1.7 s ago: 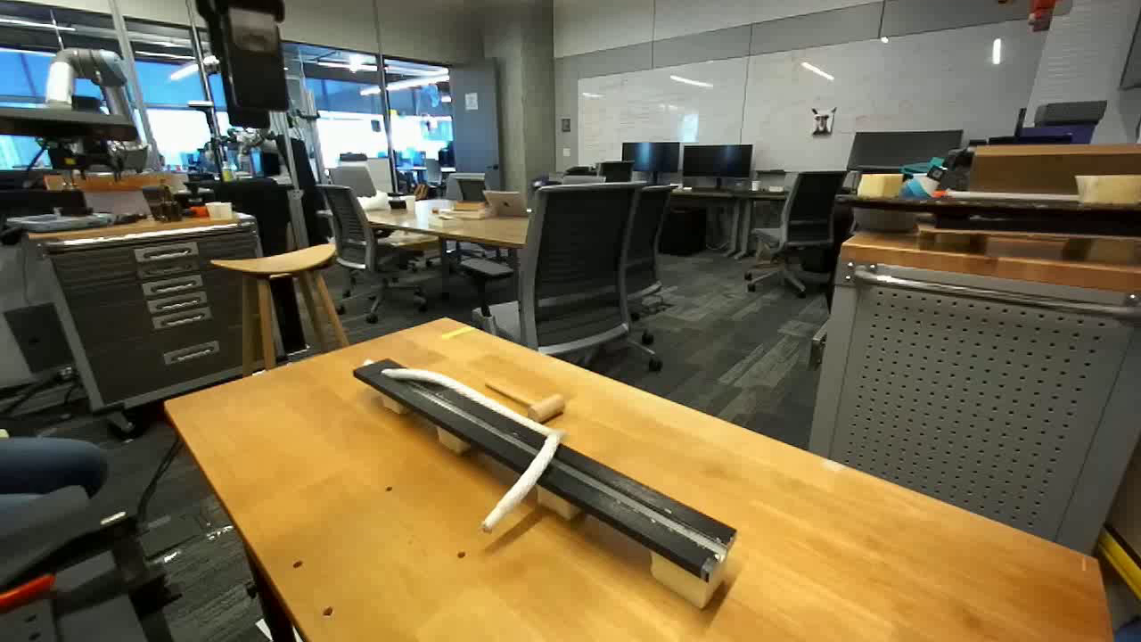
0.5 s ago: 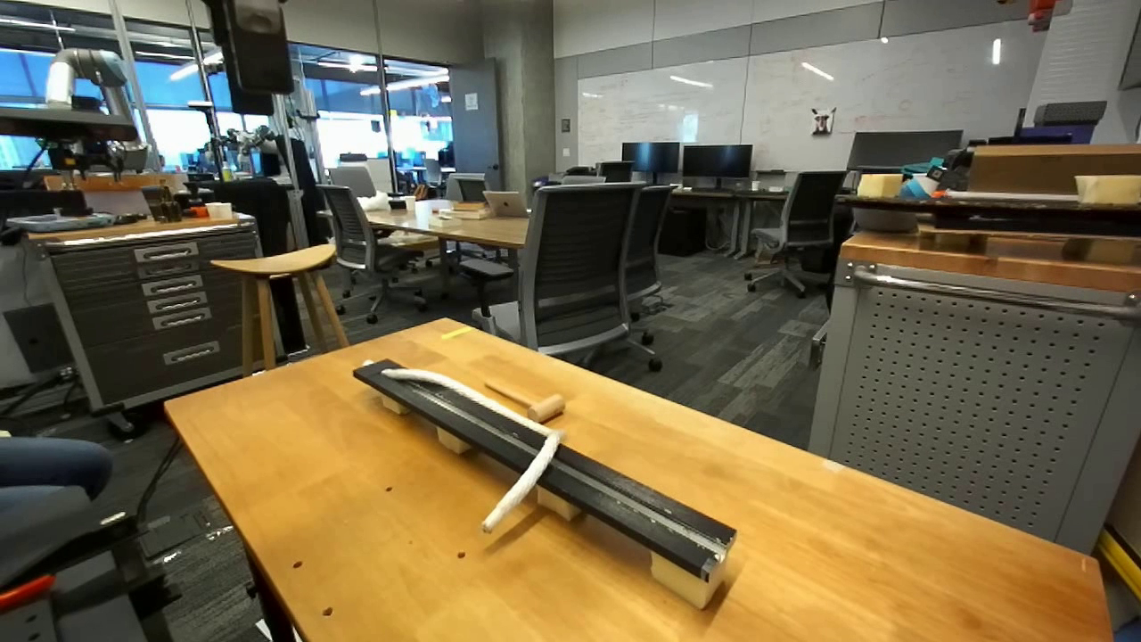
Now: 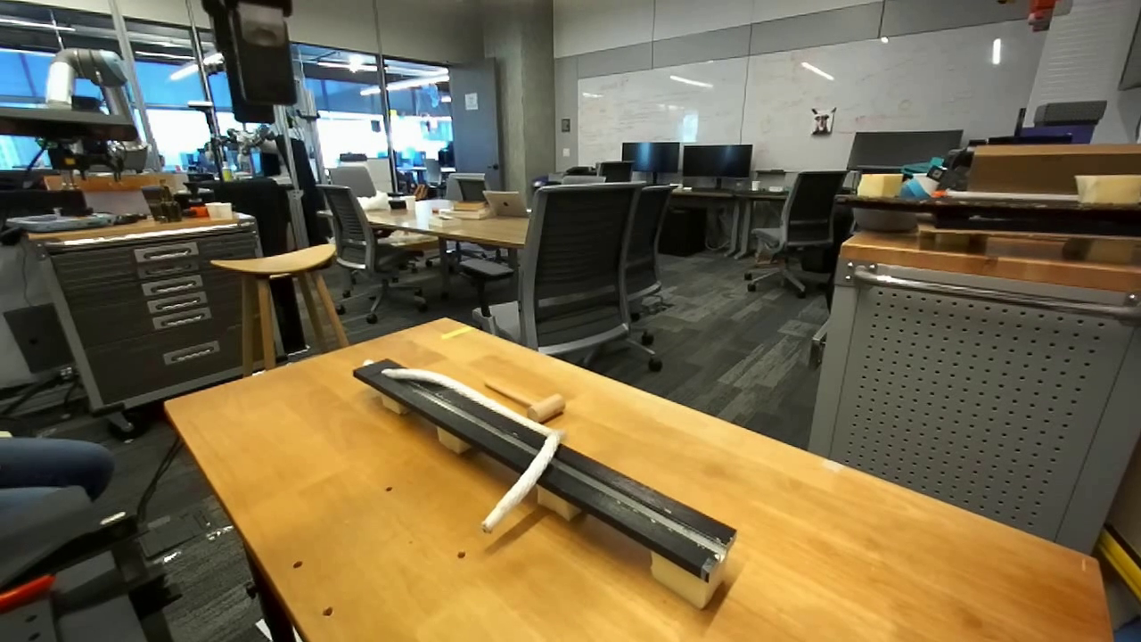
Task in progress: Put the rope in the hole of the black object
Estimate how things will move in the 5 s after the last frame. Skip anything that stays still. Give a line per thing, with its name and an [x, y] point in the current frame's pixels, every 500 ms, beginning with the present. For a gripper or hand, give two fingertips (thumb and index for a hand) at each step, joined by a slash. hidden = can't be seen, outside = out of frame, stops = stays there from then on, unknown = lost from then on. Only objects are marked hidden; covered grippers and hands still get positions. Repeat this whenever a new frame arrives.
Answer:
gripper: [273, 99]/[257, 122] [315, 110]/[286, 127] [414, 114]/[371, 124] [491, 163]/[440, 167] [498, 133]/[446, 144] [501, 144]/[449, 153] [541, 200]/[488, 202] [567, 270]/[516, 261] [573, 303]/[523, 288] [573, 341]/[526, 320] [559, 349]/[512, 327]

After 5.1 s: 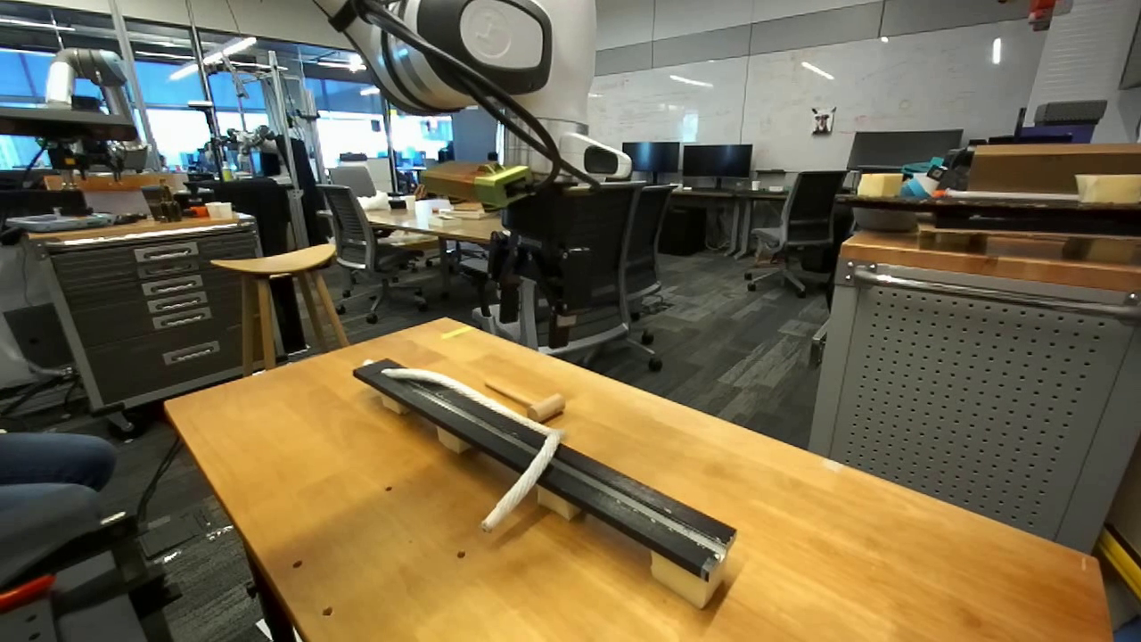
gripper: [558, 347]/[511, 325] [555, 347]/[509, 325] [535, 411]/[491, 380] [519, 449]/[483, 409] [513, 493]/[479, 446] [523, 521]/[483, 476] [526, 516]/[480, 478] [514, 510]/[486, 488] [504, 509]/[499, 505] [517, 517]/[511, 513] [534, 500]/[527, 498]

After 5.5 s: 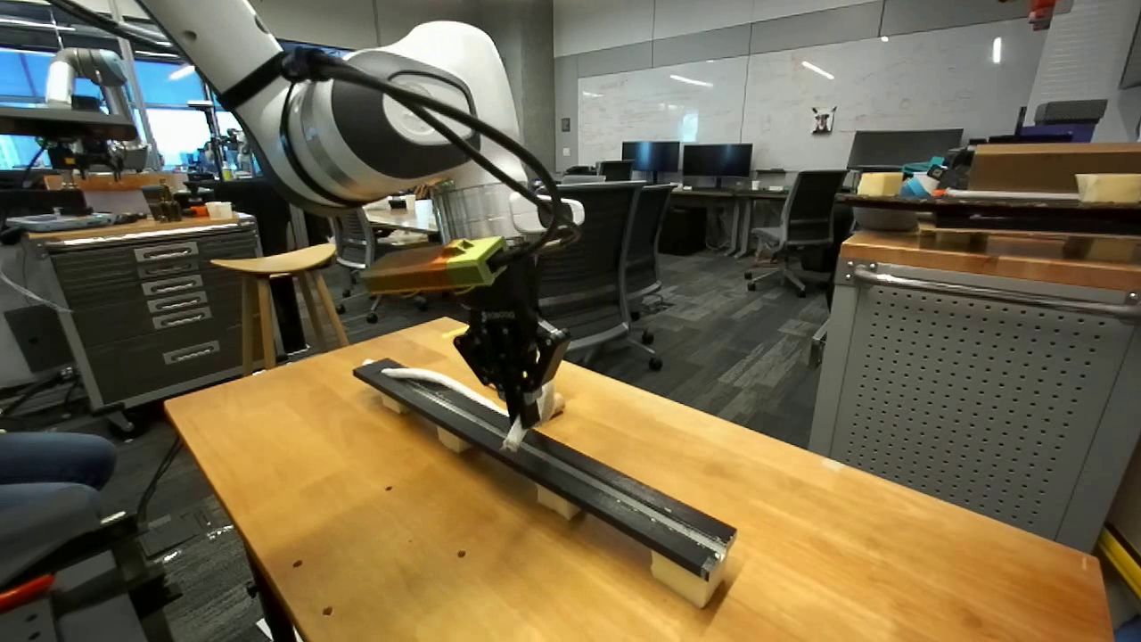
white rope: [496, 403] [497, 385] [506, 391] [513, 418] [519, 433] [520, 441] [513, 429] [509, 412] [511, 403] [513, 395] [522, 405]
human hand: outside outside outside outside outside outside [13, 251]/[36, 289] [11, 250]/[29, 286] [9, 267]/[22, 296] [6, 283]/[16, 306] [10, 301]/[28, 320]
gripper: [531, 425]/[523, 424] [558, 359]/[551, 361] [582, 379]/[575, 382] [591, 448]/[583, 450] [625, 475]/[619, 478] [615, 519]/[607, 522] [603, 449]/[594, 453] [587, 407]/[578, 411] [586, 407]/[576, 411] [606, 392]/[596, 397] [641, 390]/[632, 396]

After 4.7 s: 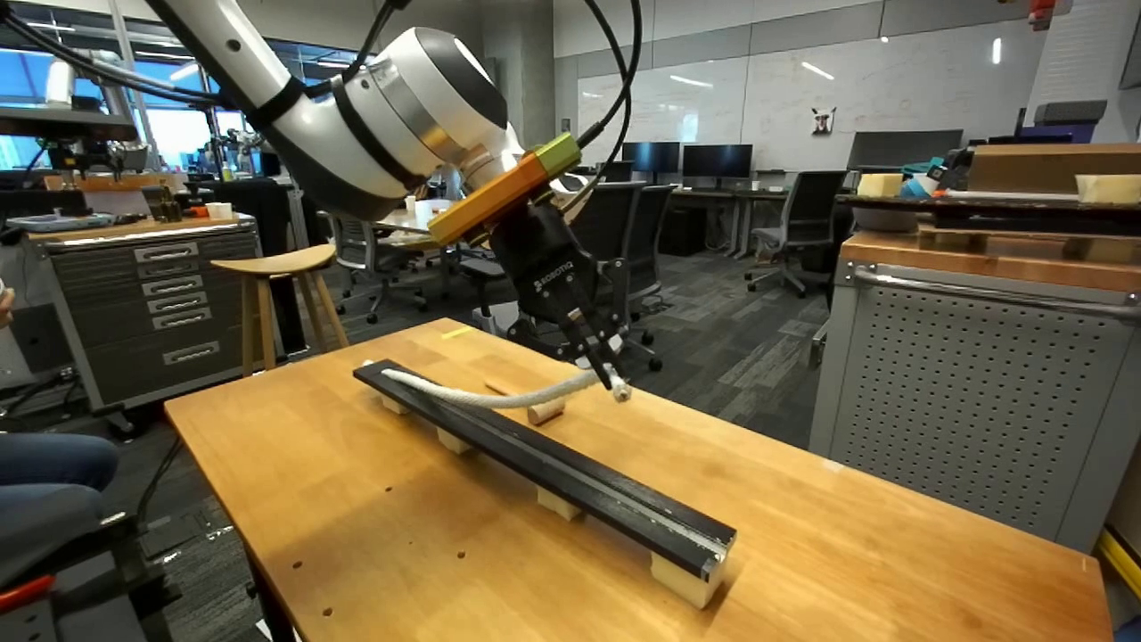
white rope: [513, 391] [530, 417] [534, 427] [537, 436] [540, 444] stops
human hand: [5, 291]/[12, 310] [14, 311]/[43, 329] outside outside outside outside outside outside outside outside outside
gripper: [627, 378]/[618, 384] [650, 408]/[642, 414] [677, 423]/[671, 429] [689, 441]/[684, 447] [683, 474]/[678, 480] [684, 494]/[679, 500] [687, 508]/[682, 514] [688, 512]/[683, 518] [689, 513]/[684, 519] [690, 516]/[684, 523] [706, 503]/[675, 538]

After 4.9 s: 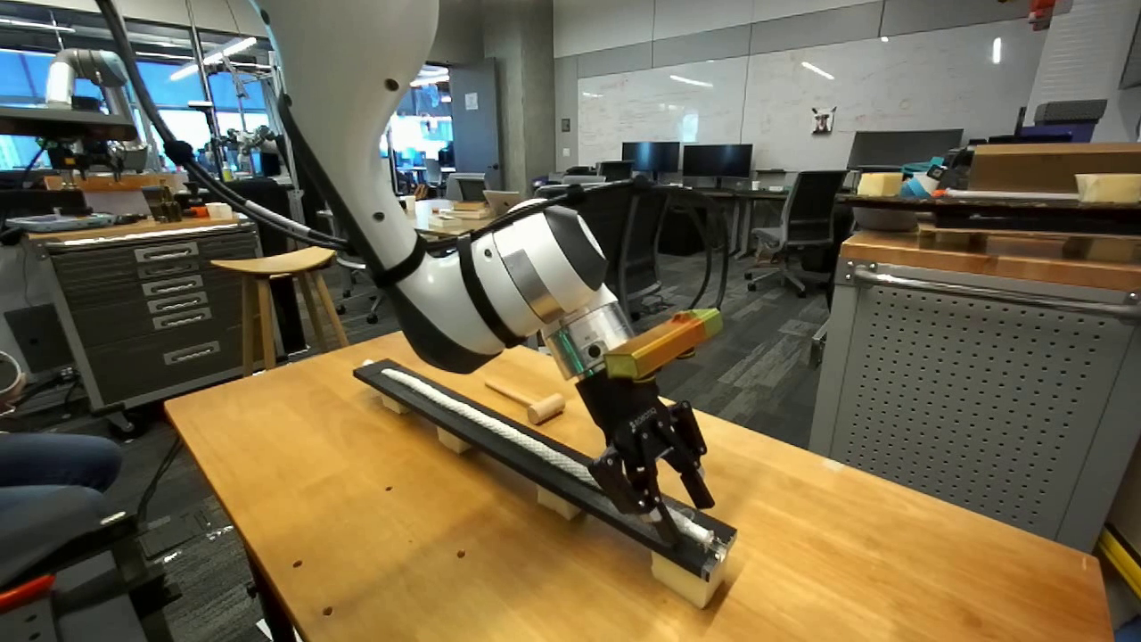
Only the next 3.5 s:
human hand: outside outside [14, 286]/[50, 293] [12, 273]/[49, 285] [9, 271]/[39, 289] [7, 277]/[40, 294] [4, 260]/[20, 269] outside
gripper: [704, 506]/[676, 537] [717, 478]/[672, 528] [745, 403]/[694, 449] [737, 335]/[655, 372] [655, 348]/[554, 357] [592, 341]/[499, 319] [550, 332]/[478, 290] [549, 331]/[477, 289]

